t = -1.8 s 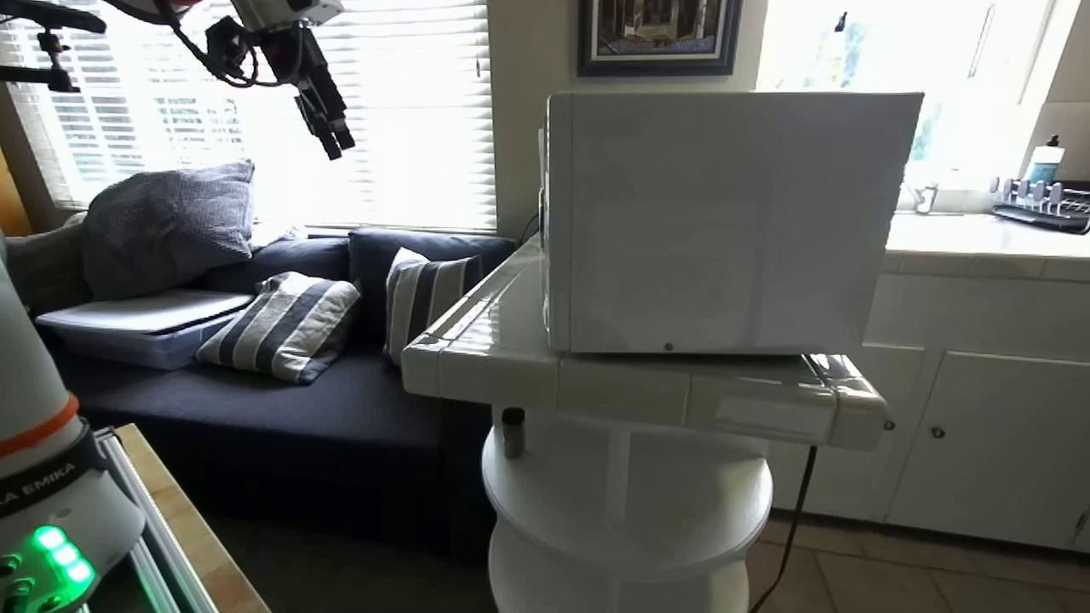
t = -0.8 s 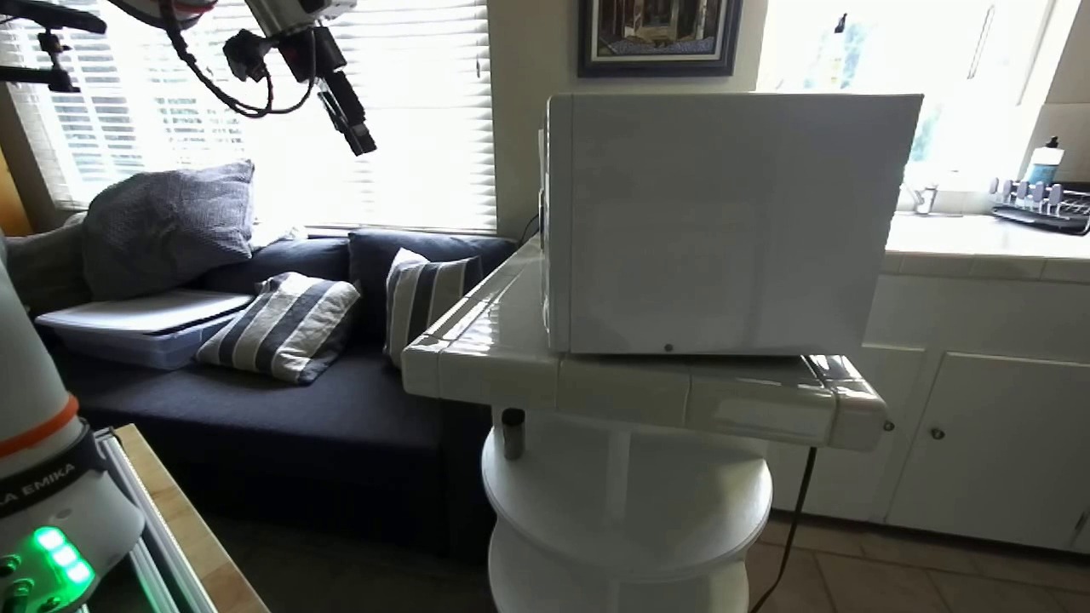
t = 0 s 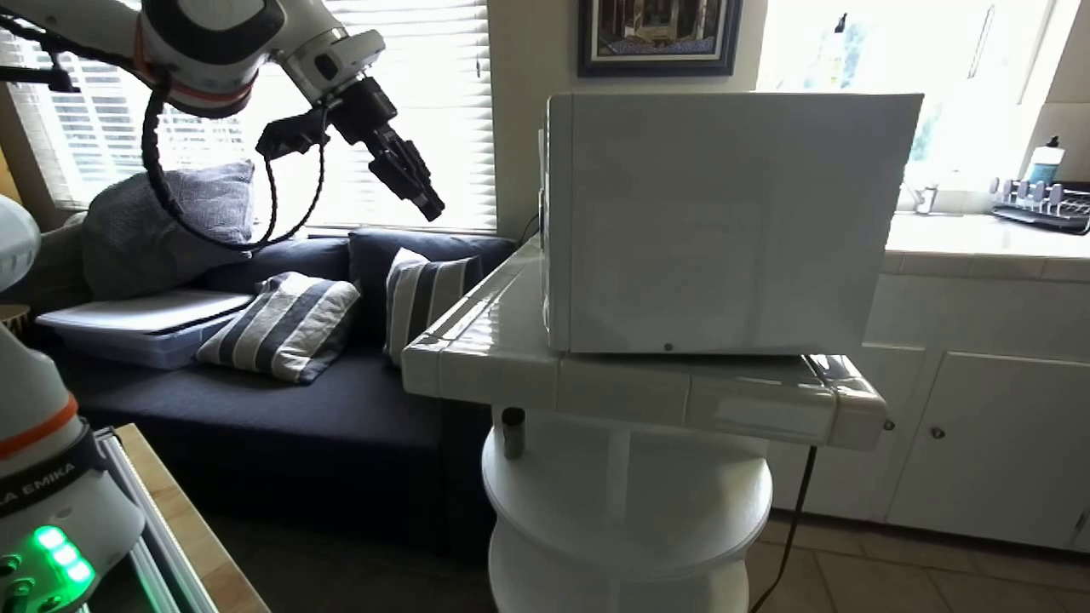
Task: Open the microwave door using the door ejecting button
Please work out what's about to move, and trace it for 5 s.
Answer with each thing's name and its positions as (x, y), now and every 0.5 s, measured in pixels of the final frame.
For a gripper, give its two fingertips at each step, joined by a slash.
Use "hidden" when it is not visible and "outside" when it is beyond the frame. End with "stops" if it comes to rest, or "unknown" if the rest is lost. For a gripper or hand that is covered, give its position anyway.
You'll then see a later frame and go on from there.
gripper: (436, 217)/(440, 211) (467, 244)/(467, 244) (486, 283)/(486, 283) (487, 282)/(487, 282) (495, 290)/(495, 290) (510, 307)/(510, 307) (528, 313)/(528, 313) (536, 325)/(536, 325) stops

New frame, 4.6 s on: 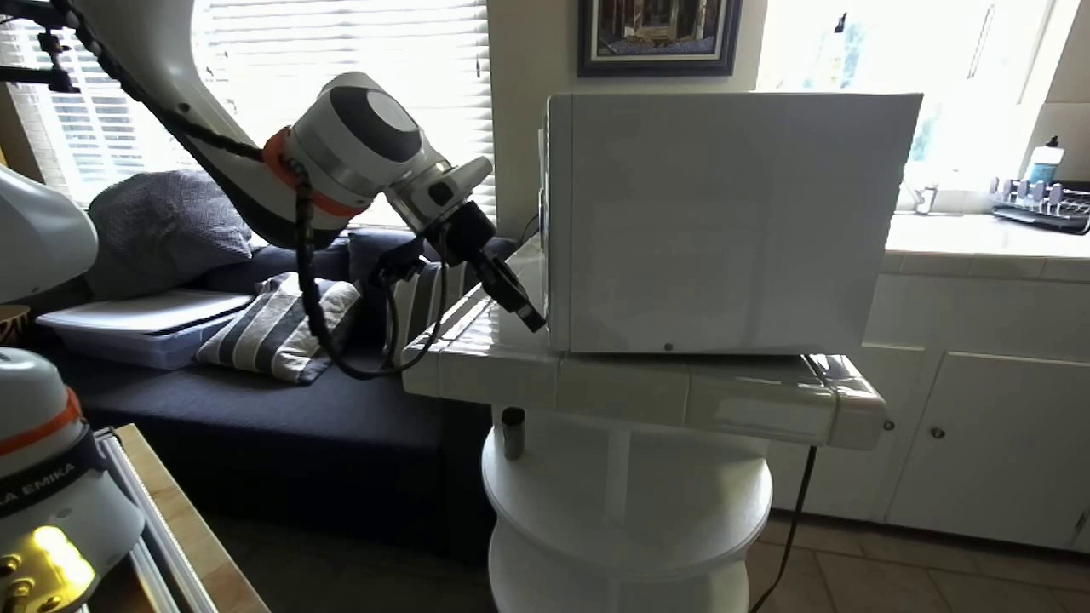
gripper: (539, 326)/(539, 326) (539, 325)/(539, 325) (538, 323)/(538, 323) (540, 321)/(540, 320) (544, 315)/(544, 315) (546, 316)/(546, 316) (548, 318)/(548, 318) (546, 326)/(545, 325) (508, 352)/(508, 352) (449, 303)/(449, 303) (432, 218)/(432, 218)

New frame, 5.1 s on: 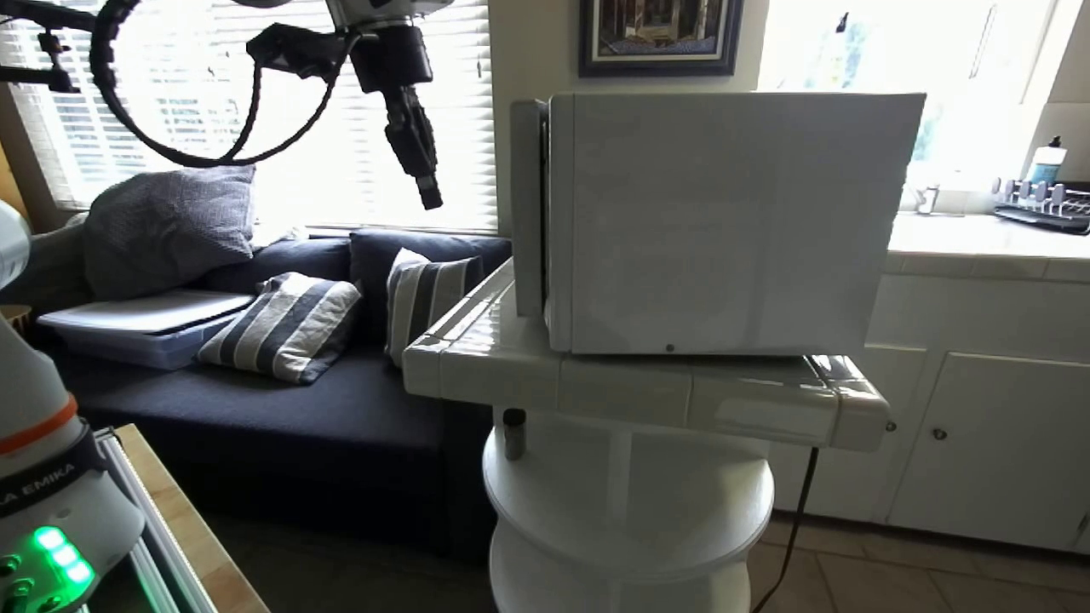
white microwave door: (530, 204) (530, 204) (530, 204) (531, 204) (530, 204) (522, 202) (513, 201) stops
gripper: (435, 209)/(435, 209) (477, 168)/(477, 167) (516, 173)/(517, 172) (525, 190)/(525, 190) (521, 194)/(521, 194) (468, 209)/(467, 208) (444, 194)/(444, 193) (462, 147)/(462, 146) (480, 108)/(480, 108) (493, 90)/(493, 90) (501, 110)/(501, 110)

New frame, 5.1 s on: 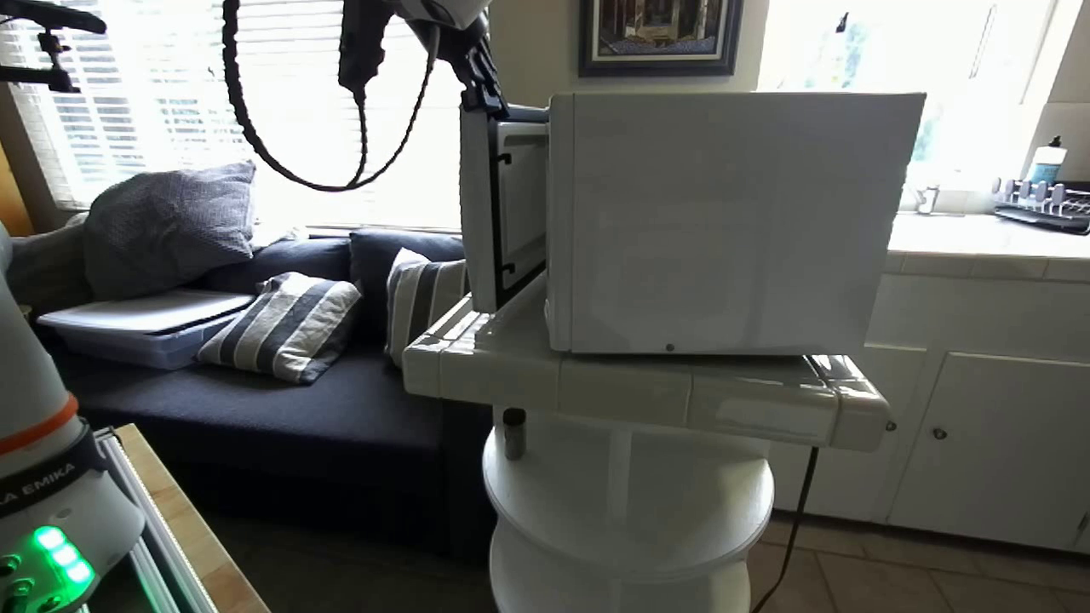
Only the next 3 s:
white microwave door: (504, 199) (479, 196) (461, 192) (452, 189) stops
gripper: (501, 119)/(501, 118) (449, 141)/(449, 140) (393, 146)/(393, 145) (422, 158)/(418, 148) (427, 176)/(423, 163) (399, 159)/(404, 168) (398, 158)/(403, 167)

